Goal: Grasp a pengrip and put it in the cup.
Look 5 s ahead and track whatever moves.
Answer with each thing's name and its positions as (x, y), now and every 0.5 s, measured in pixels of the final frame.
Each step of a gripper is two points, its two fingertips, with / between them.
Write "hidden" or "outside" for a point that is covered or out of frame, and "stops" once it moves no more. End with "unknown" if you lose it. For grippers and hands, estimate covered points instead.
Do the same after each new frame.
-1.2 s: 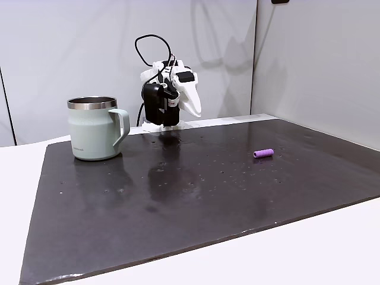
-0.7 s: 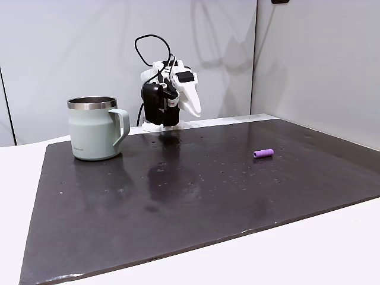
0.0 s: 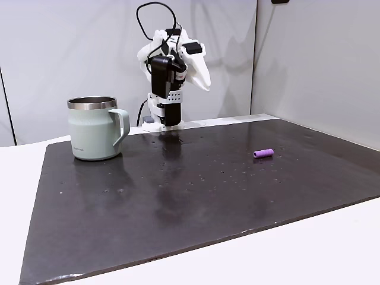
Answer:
purple pen grip: (264, 153) (264, 153) (264, 153) (264, 153) (264, 153) (262, 152) (259, 146) (257, 96) (214, 75) (170, 73) (128, 74)
white robot gripper: (208, 91)/(205, 90) (231, 101)/(222, 100) (253, 112)/(238, 110) (271, 125)/(251, 122) (270, 149)/(251, 142) (264, 157)/(252, 150) (258, 151)/(253, 146) (256, 99)/(251, 96) (213, 77)/(209, 75) (167, 73)/(167, 72) (123, 72)/(127, 70)

